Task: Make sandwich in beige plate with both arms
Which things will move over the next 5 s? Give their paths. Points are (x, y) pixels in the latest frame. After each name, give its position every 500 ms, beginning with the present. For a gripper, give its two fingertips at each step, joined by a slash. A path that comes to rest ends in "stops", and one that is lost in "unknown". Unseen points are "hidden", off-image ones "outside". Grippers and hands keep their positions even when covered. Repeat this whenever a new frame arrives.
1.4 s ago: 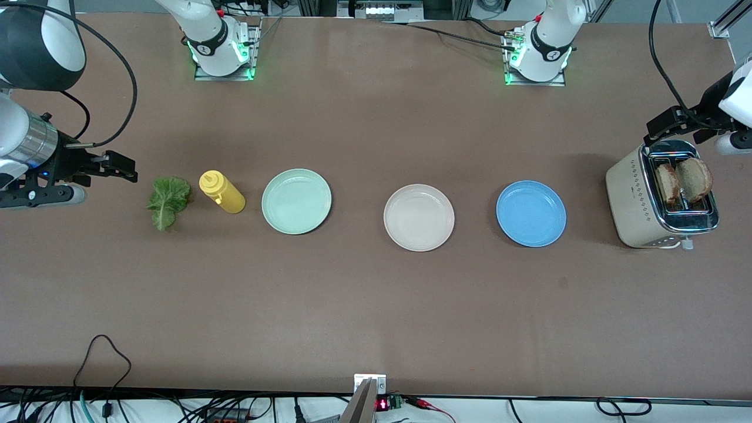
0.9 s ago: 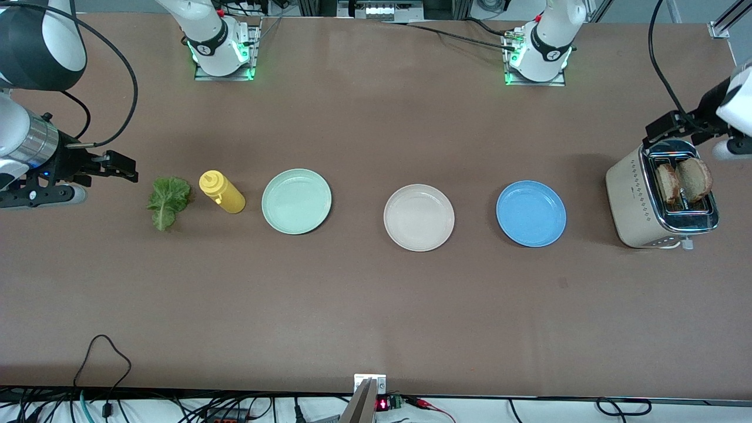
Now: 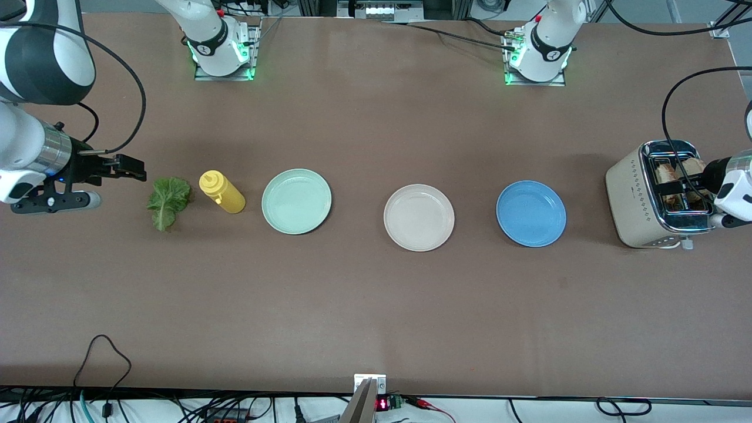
bread slice: (666, 184) (670, 184) (673, 184) (677, 183) (589, 169) (458, 189) (412, 199) (412, 207) (413, 211) (418, 214) (421, 216)
robot's left gripper: (659, 189)/(695, 180) (658, 189)/(681, 183) (664, 186)/(672, 184) (686, 178)/(690, 177) (609, 158)/(612, 159) (456, 183)/(459, 184) (414, 194)/(416, 195) (417, 204)/(419, 204) (416, 206)/(419, 207) (431, 222)/(447, 222) (454, 224)/(484, 229)
robot's right gripper: (101, 182)/(142, 177) (114, 186)/(153, 177) (123, 185)/(154, 164) (147, 174)/(170, 147) (156, 182)/(177, 154) (155, 185)/(176, 158) (152, 189)/(174, 161) (148, 192)/(170, 165) (150, 194)/(170, 167) stops

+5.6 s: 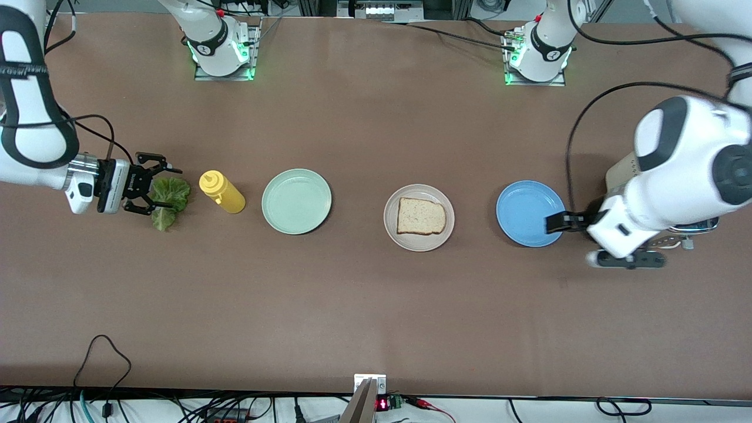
yellow mustard bottle: (222, 192) (222, 192) (222, 192) (222, 192) (222, 192) (227, 193) (221, 204) (277, 185) (332, 165) (352, 164) (355, 169)
robot's left gripper: (546, 229)/(585, 230) (594, 232)/(639, 229) (653, 201)/(703, 197) (644, 164)/(691, 161) (635, 156)/(681, 153) (634, 156)/(681, 153) (634, 156)/(681, 154) (634, 156)/(681, 154) (635, 164)/(682, 162) stops
robot's right gripper: (172, 204)/(181, 173) (190, 202)/(193, 170) (201, 202)/(203, 171) (210, 205)/(212, 174) (220, 206)/(221, 176) (226, 204)/(227, 183) (221, 214)/(222, 194) (243, 200)/(249, 179) (305, 171)/(316, 152) (346, 167)/(354, 150) (350, 170)/(357, 154)

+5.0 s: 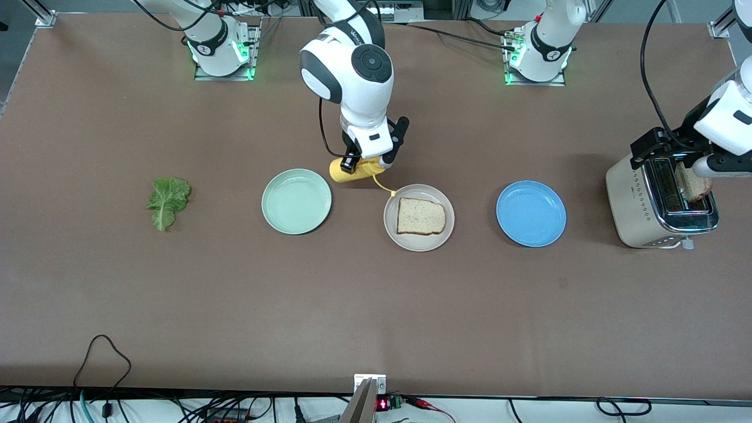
yellow mustard bottle: (357, 168) (308, 180) (259, 192) (220, 194) (219, 192) (222, 193) (222, 198) stops
robot's left gripper: (633, 165)/(682, 164) (637, 163)/(685, 161) (644, 162)/(692, 160) (643, 162)/(691, 160) (646, 162)/(692, 160) stops
robot's right gripper: (350, 170)/(357, 154) (335, 184)/(344, 167) (255, 202)/(261, 180) (209, 204)/(208, 182) (216, 201)/(212, 182) (219, 202)/(215, 184) (219, 208)/(216, 190) (222, 212)/(219, 194) (224, 212)/(221, 195) (216, 216)/(213, 192) (184, 222)/(183, 190)

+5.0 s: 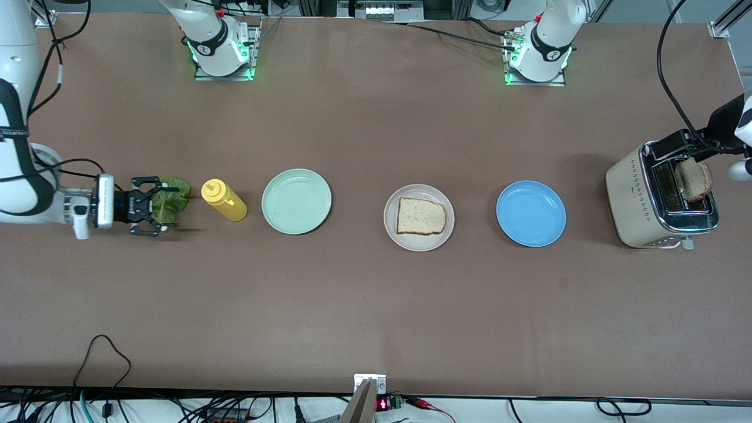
green lettuce leaf: (169, 201) (169, 201) (169, 201) (169, 201) (169, 201) (169, 201) (169, 201) (169, 200) (165, 194) (156, 179) (151, 164)
robot's right gripper: (180, 223)/(180, 190) (146, 226)/(150, 191) (127, 215)/(151, 190) (124, 204)/(158, 199) (140, 201)/(172, 202) (145, 204)/(176, 205) (139, 209)/(170, 209) (144, 213)/(169, 212) (157, 214)/(158, 214) (144, 213)/(146, 212) (134, 183)/(136, 183)

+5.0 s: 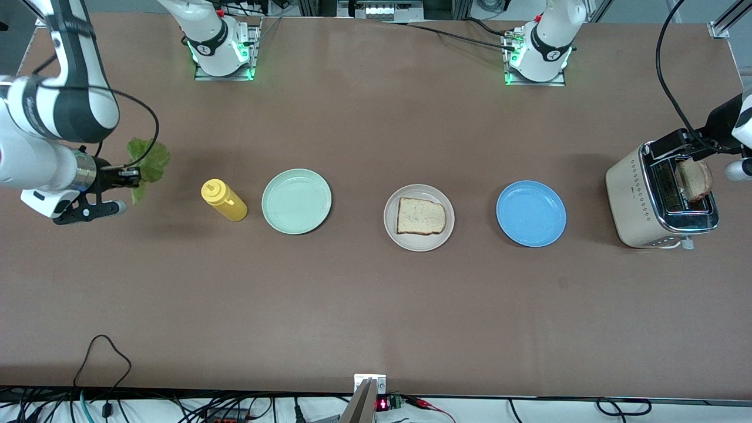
green lettuce leaf: (147, 165) (235, 153) (312, 150) (353, 171) (395, 192) (422, 209) stops
robot's left gripper: (647, 161)/(690, 158) (640, 163)/(683, 161) (636, 161)/(680, 160) (637, 160)/(681, 158) (639, 160)/(683, 158) (641, 163)/(685, 160) (647, 176)/(690, 172) (698, 185)/(736, 178) (707, 185)/(739, 179) (688, 185)/(709, 182) (692, 177)/(696, 176)
robot's right gripper: (134, 184)/(135, 184) (200, 164)/(201, 164) (308, 158)/(310, 159) (365, 184)/(366, 185) (398, 200)/(398, 201) (404, 206)/(405, 208) (401, 205)/(408, 219) (374, 189)/(392, 216) (247, 162)/(278, 182) (136, 159)/(178, 162) (89, 153)/(137, 150)

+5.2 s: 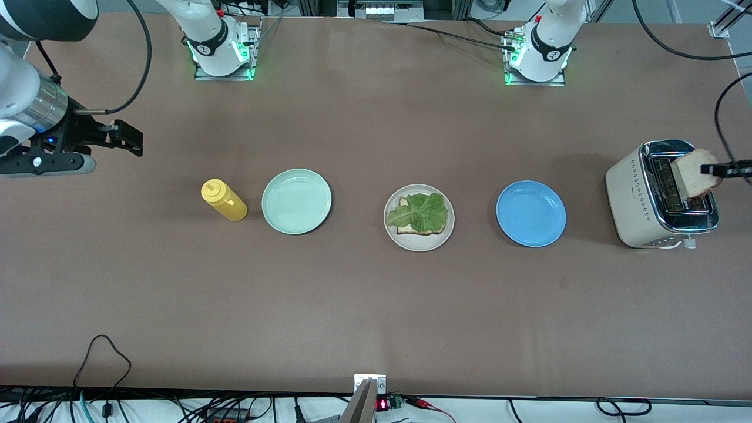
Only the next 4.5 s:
bread slice: (694, 175) (662, 157) (533, 182) (442, 202) (416, 211) stops
robot's left gripper: (703, 168)/(708, 168) (704, 127)/(707, 128) (530, 182)/(532, 183) (447, 195)/(449, 196) (422, 203)/(423, 204) (423, 205)/(425, 206) (428, 209)/(430, 210) (426, 204)/(436, 213) (435, 195)/(450, 212) (462, 199)/(482, 217)

